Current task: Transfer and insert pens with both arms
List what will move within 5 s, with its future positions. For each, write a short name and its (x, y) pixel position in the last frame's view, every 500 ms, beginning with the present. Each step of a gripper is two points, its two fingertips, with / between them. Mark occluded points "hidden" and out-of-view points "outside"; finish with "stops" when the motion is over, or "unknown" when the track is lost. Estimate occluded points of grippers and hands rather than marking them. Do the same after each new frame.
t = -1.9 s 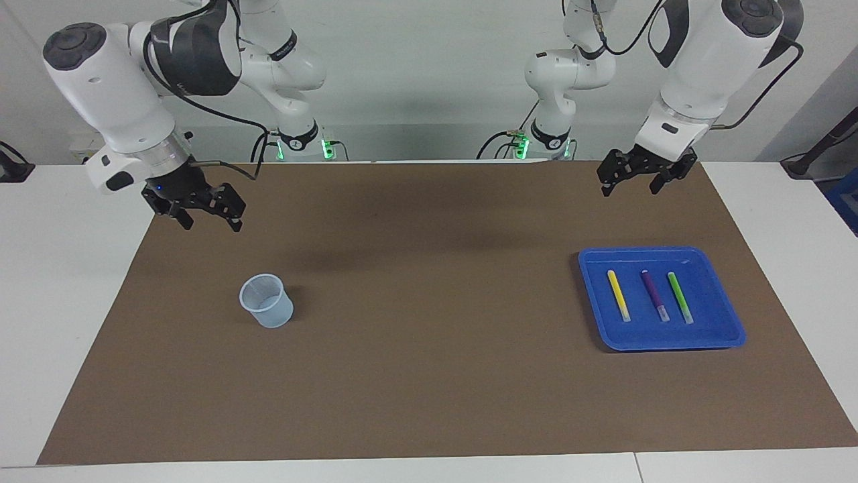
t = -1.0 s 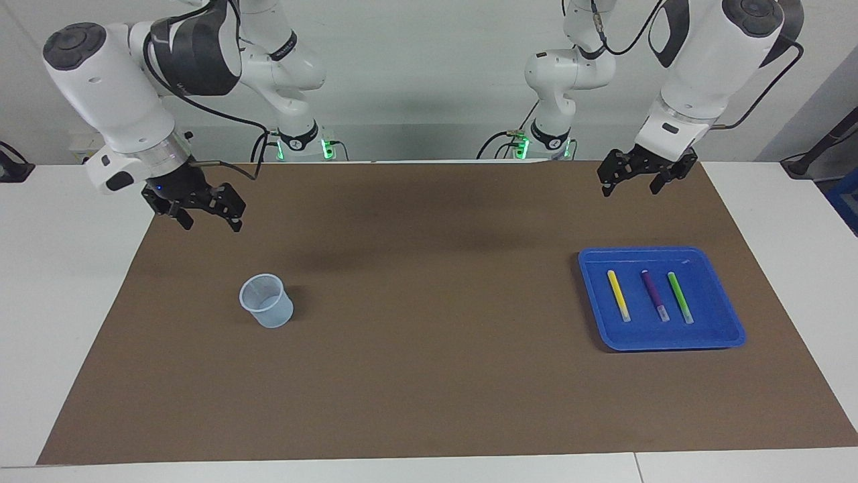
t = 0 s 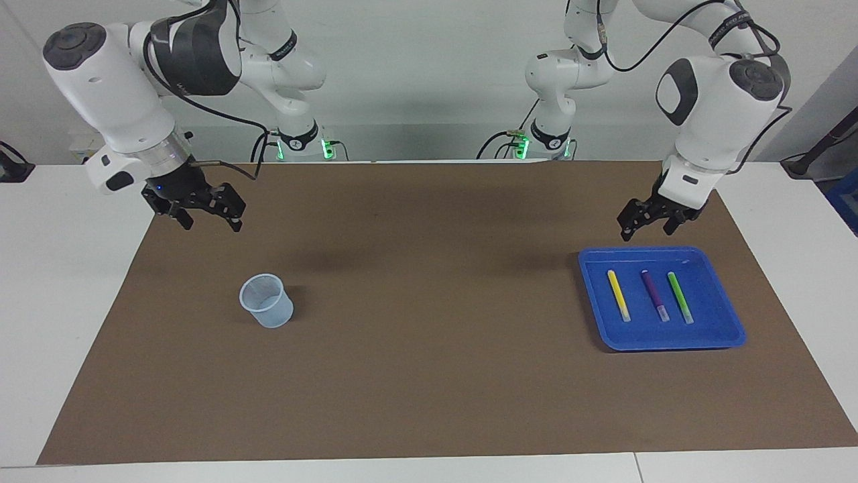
yellow pen: (618, 295) (618, 295) (618, 295) (618, 295) (618, 295) (618, 295) (617, 295) (608, 290) (556, 277) (511, 263) (440, 248)
robot's left gripper: (628, 235)/(668, 229) (627, 282)/(663, 276) (612, 296)/(647, 292) (606, 297)/(636, 294) (605, 297)/(631, 296) (611, 298)/(622, 298) (614, 296)/(620, 296) (608, 293)/(613, 291) (553, 280)/(557, 277) (492, 261)/(495, 255) (441, 256)/(440, 250)
robot's right gripper: (191, 226)/(237, 228) (192, 226)/(237, 228) (199, 223)/(243, 225) (199, 223)/(243, 225) (199, 223)/(244, 225) (199, 223)/(244, 225) (199, 223)/(244, 225) (201, 223)/(245, 225) (250, 228)/(287, 225) (316, 235)/(348, 223) (347, 242)/(380, 228)

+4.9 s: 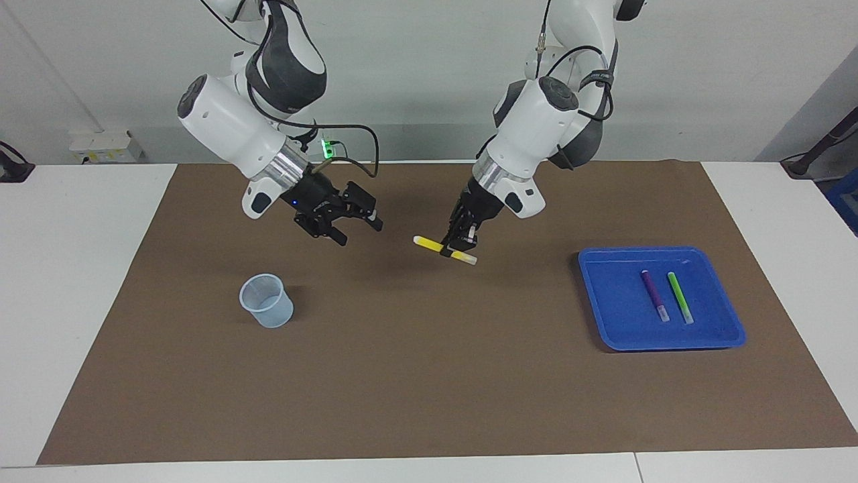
yellow pen: (445, 250) (412, 242) (386, 237) (382, 238) (379, 237) (379, 237) (379, 237) (378, 237) (362, 234) (312, 241) (257, 250)
robot's left gripper: (445, 256)/(445, 250) (405, 249)/(404, 244) (384, 242)/(382, 237) (384, 243)/(382, 238) (379, 241)/(378, 236) (379, 241)/(378, 237) (379, 242)/(377, 238) (378, 242)/(376, 238) (387, 251)/(379, 231) (426, 268)/(410, 240) (470, 285)/(458, 256)
robot's right gripper: (346, 242)/(379, 228) (351, 242)/(379, 230) (350, 242)/(376, 229) (349, 239)/(368, 228) (352, 238)/(367, 229) (354, 237)/(366, 231) (357, 235)/(365, 231) (357, 235)/(364, 231) (342, 231)/(349, 227) (304, 238)/(312, 235) (231, 249)/(240, 246)

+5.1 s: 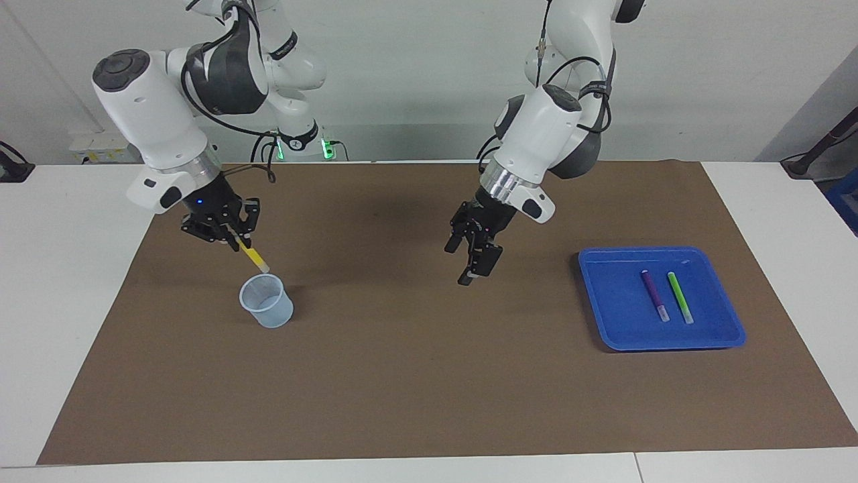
yellow pen: (249, 251) (244, 269) (246, 288) (260, 297) (268, 297) stops
robot's left gripper: (478, 287)/(467, 257) (538, 288)/(539, 259) (590, 288)/(599, 264) (605, 272)/(632, 254) (644, 261)/(682, 252) (648, 265)/(687, 256) (660, 265)/(703, 262) (662, 269)/(706, 268) (666, 268)/(708, 266) (656, 285)/(694, 282) (644, 294)/(678, 289)
robot's right gripper: (225, 249)/(235, 247) (222, 268)/(231, 265) (227, 281)/(237, 279) (217, 290)/(253, 281) (193, 251)/(240, 239) (193, 225)/(240, 214) stops

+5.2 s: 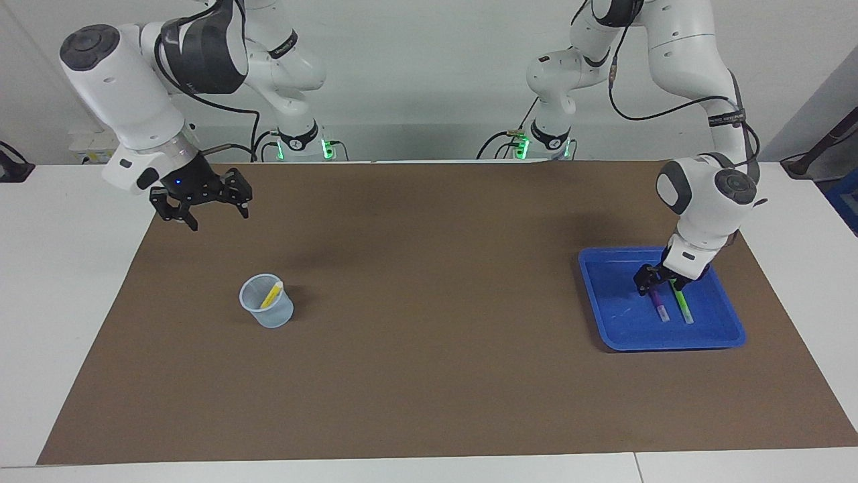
purple pen: (654, 295) (654, 295) (654, 295) (651, 295) (649, 295) (648, 295) (629, 293) (594, 290) (554, 281) (467, 267) (418, 253)
robot's left gripper: (641, 296)/(674, 291) (638, 296)/(668, 292) (633, 297)/(662, 295) (646, 298)/(654, 297) (646, 297)/(652, 296) (645, 295)/(652, 294) (625, 298)/(631, 296) (584, 292)/(588, 289) (520, 280)/(522, 275) (465, 273)/(464, 267) (413, 259)/(411, 254)
robot's right gripper: (197, 227)/(244, 215) (197, 227)/(242, 216) (195, 227)/(242, 216) (195, 227)/(242, 216) (190, 226)/(237, 216) (183, 226)/(230, 217) (185, 226)/(231, 216) (225, 230)/(263, 215) (286, 239)/(318, 222) (324, 247)/(351, 228) (334, 251)/(363, 230)

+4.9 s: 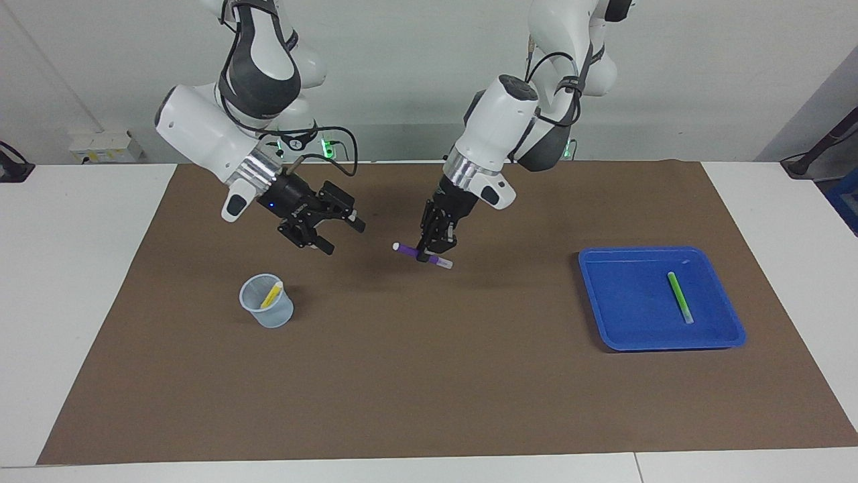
purple pen: (422, 255) (392, 244) (376, 240) (370, 236) (366, 235) (362, 233) (362, 234) (360, 236) (350, 239) (327, 243) (270, 254)
robot's left gripper: (420, 261)/(418, 256) (381, 245)/(379, 240) (375, 246)/(373, 241) (367, 241)/(366, 237) (361, 239)/(360, 234) (360, 238)/(358, 233) (360, 238)/(359, 234) (360, 239)/(359, 235) (361, 241)/(358, 232) (405, 266)/(391, 242) (457, 288)/(434, 261)
robot's right gripper: (334, 251)/(362, 230) (333, 246)/(361, 227) (332, 234)/(359, 214) (335, 233)/(357, 218) (336, 232)/(355, 219) (334, 233)/(353, 221) (340, 231)/(350, 224) (343, 229)/(350, 224) (335, 232)/(342, 228) (301, 237)/(309, 233) (239, 249)/(248, 247)

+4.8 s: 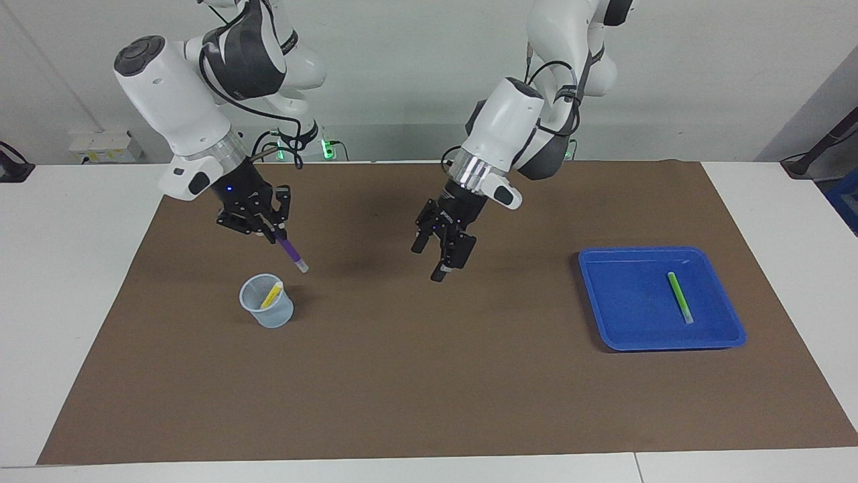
purple pen: (287, 247) (248, 264) (253, 294) stops
robot's left gripper: (448, 285)/(426, 259) (459, 285)/(437, 259) (521, 297)/(509, 268) (547, 291)/(553, 266) (603, 289)/(624, 270) (640, 283)/(674, 274) (674, 289)/(714, 285) (684, 302)/(723, 299) (675, 310)/(707, 308) stops
robot's right gripper: (261, 243)/(270, 240) (232, 263)/(241, 261) (236, 285)/(245, 283) (220, 289)/(256, 280) (169, 240)/(218, 232) (178, 227)/(227, 219) stops

